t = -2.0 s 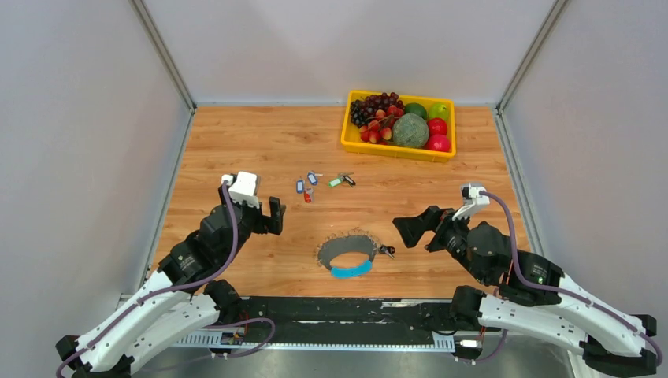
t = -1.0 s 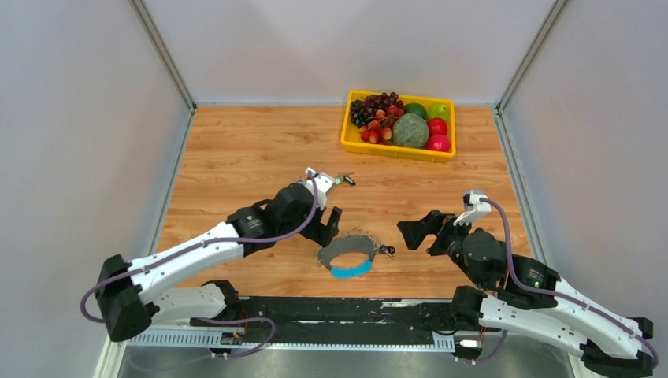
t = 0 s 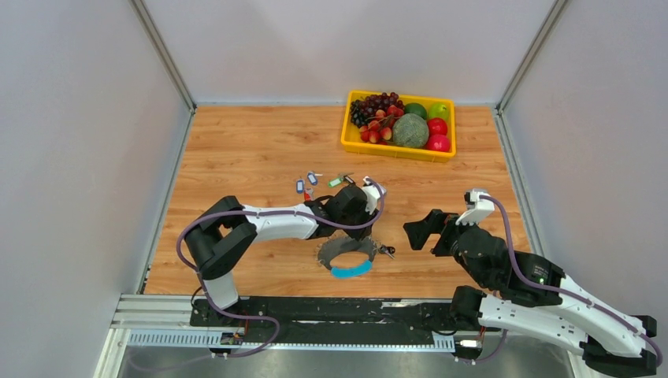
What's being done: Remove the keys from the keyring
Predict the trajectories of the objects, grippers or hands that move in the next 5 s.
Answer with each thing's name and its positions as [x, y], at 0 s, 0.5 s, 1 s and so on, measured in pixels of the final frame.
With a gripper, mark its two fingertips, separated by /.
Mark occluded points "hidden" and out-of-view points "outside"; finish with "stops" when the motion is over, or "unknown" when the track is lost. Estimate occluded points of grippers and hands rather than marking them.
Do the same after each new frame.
large grey keyring with blue handle: [348, 254] [348, 254] [343, 253] [340, 250] [341, 245] [342, 244] [342, 244] [342, 244] [343, 240] [348, 242] [367, 244]
key with black tag: [387, 251] [387, 251] [384, 251] [374, 250] hidden hidden hidden hidden [369, 243] [379, 236] [387, 221]
robot's left gripper: [364, 227]/[371, 233] [365, 227]/[369, 231] [364, 227]/[364, 227] [354, 216]/[354, 216] [354, 212]/[354, 212] [355, 212]/[355, 212] [355, 212]/[355, 212] [354, 212]/[354, 212] [354, 211]/[354, 211] [355, 213]/[355, 213] [351, 207]/[356, 213]
robot's right gripper: [406, 225]/[435, 225] [404, 225]/[434, 226] [397, 228]/[429, 229] [391, 242]/[420, 246] [394, 240]/[411, 256] [394, 225]/[402, 250] [372, 229]/[383, 254] [362, 234]/[372, 257] [366, 243]/[366, 243] [381, 222]/[381, 222] [386, 207]/[386, 207]

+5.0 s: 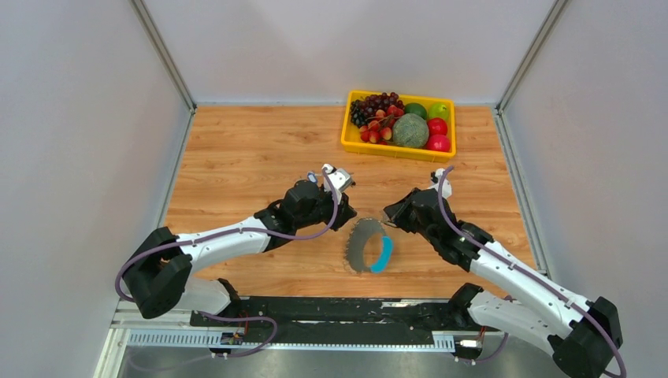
large grey keyring with blue handle: [368, 245] [352, 219] [380, 234] [357, 239] [365, 247] [367, 236] [367, 229] [368, 225] [368, 223] [364, 221] [364, 231]
key with black tag: [388, 221] [373, 214] [366, 207] [363, 212] [366, 218] [366, 216] [369, 206] [370, 202] [364, 210] [353, 225] [360, 242]
robot's left gripper: [352, 209]/[355, 212] [335, 195]/[353, 212] [338, 201]/[351, 227] [348, 212]/[357, 236] [358, 217]/[362, 240] [355, 213]/[360, 240] [352, 221]/[358, 247] [347, 213]/[362, 236] [362, 216]/[362, 216] [353, 217]/[353, 217] [354, 234]/[354, 234]
robot's right gripper: [386, 209]/[386, 209] [369, 196]/[369, 196] [359, 193]/[359, 193] [356, 196]/[356, 196] [355, 199]/[355, 199] [357, 199]/[357, 199] [361, 188]/[361, 188] [367, 179]/[367, 179] [367, 180]/[367, 180] [365, 212]/[378, 190] [376, 233]/[384, 211]

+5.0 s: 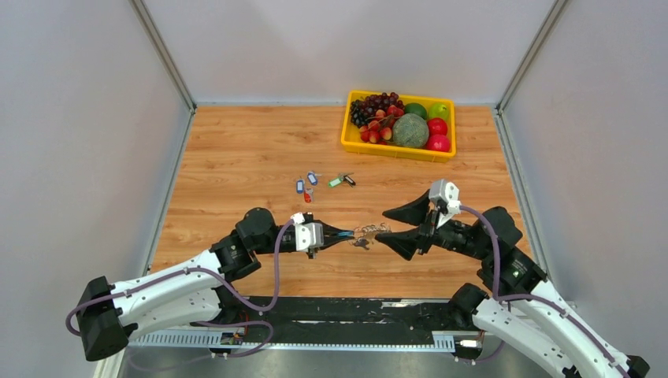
large grey keyring with blue handle: [364, 232] [361, 237] [362, 240] [374, 216] [378, 181] [381, 167] [384, 159] [382, 159] [383, 161] [368, 180] [332, 219]
key with black tag: [361, 243] [355, 252] [351, 252] [363, 218] [367, 189] [367, 182] [366, 178] [358, 183] [341, 200] [326, 210] hidden
robot's left gripper: [354, 235]/[354, 235] [353, 239]/[353, 239] [354, 227]/[355, 244] [347, 215]/[355, 245] [341, 202]/[356, 230] [350, 184]/[367, 212] [373, 170]/[385, 200] [372, 172]/[380, 189] [370, 175]/[370, 176] [357, 183]/[357, 183] [343, 210]/[343, 210]
robot's right gripper: [375, 235]/[382, 213] [370, 239]/[371, 230] [372, 236]/[373, 228] [378, 216]/[381, 209] [382, 181]/[386, 173] [382, 167]/[386, 160] [382, 164]/[386, 156] [381, 165]/[385, 158] [382, 167]/[385, 159] [371, 184]/[376, 174] [369, 216]/[378, 195]

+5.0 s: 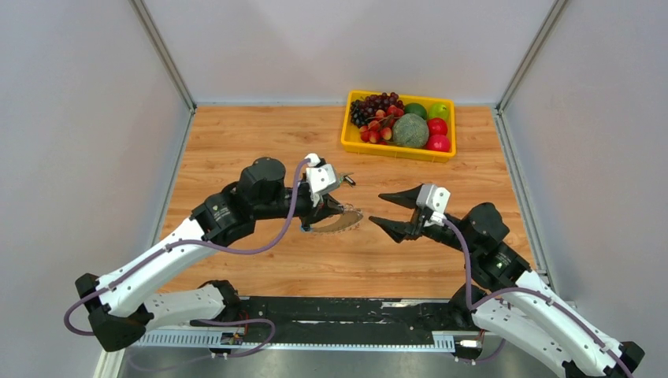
large grey keyring with blue handle: [332, 219] [334, 255] [335, 236] [327, 242] [338, 253] [347, 246] [338, 244] [332, 251] [342, 253] [341, 239] [331, 251]
robot's left gripper: [343, 209]/[343, 209] [339, 231]/[339, 231] [336, 232]/[336, 232] [338, 229]/[338, 229] [340, 230]/[340, 230] [342, 233]/[342, 233] [343, 235]/[343, 235] [341, 227]/[341, 227] [340, 226]/[340, 226] [336, 229]/[336, 229] [328, 235]/[328, 235]
robot's right gripper: [369, 216]/[378, 195] [361, 221]/[365, 209] [357, 233]/[359, 221] [353, 252]/[352, 238] [345, 248]/[346, 234] [341, 248]/[343, 232] [340, 243]/[342, 231] [343, 232]/[343, 232] [346, 244]/[347, 235] [353, 241]/[357, 226] [346, 240]/[348, 229]

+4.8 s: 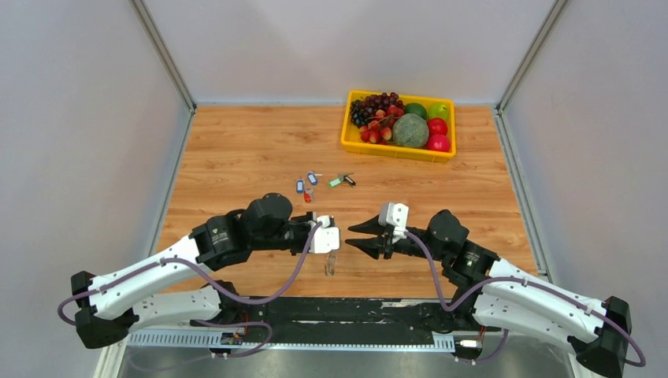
large grey keyring with blue handle: [330, 252] [334, 249] [337, 253] [339, 254] [339, 261] [341, 267] [347, 262] [343, 265] [340, 263] [341, 253] [345, 247]
robot's left gripper: [330, 234]/[330, 234] [334, 237]/[334, 237] [335, 241]/[335, 241] [335, 243]/[335, 243] [335, 246]/[335, 246] [336, 246]/[336, 246] [336, 245]/[336, 245] [337, 247]/[337, 247] [336, 247]/[336, 247] [335, 239]/[335, 239] [334, 233]/[334, 233]
robot's right gripper: [345, 240]/[348, 229] [343, 244]/[345, 235] [338, 254]/[338, 246] [339, 254]/[340, 242] [336, 251]/[336, 249] [342, 252]/[342, 252] [346, 252]/[346, 252] [344, 254]/[344, 254] [340, 251]/[340, 251] [340, 234]/[340, 234] [343, 225]/[343, 225]

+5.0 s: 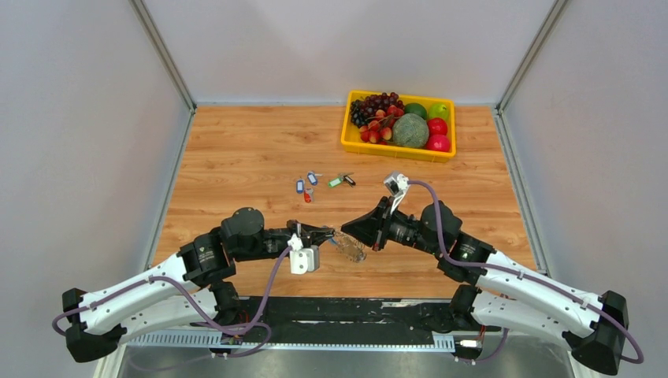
large grey keyring with blue handle: [345, 246] [340, 260] [335, 257] [333, 252] [337, 258] [335, 262] [334, 265] [336, 262] [331, 266] [339, 262] [334, 258]
robot's right gripper: [343, 225]/[343, 225] [357, 206]/[357, 206] [348, 230]/[354, 218] [341, 255]/[343, 240] [336, 254]/[337, 246] [335, 252]/[336, 247] [334, 252]/[334, 252] [334, 246]/[334, 246] [348, 226]/[348, 226] [348, 242]/[350, 231] [337, 259]/[337, 245]

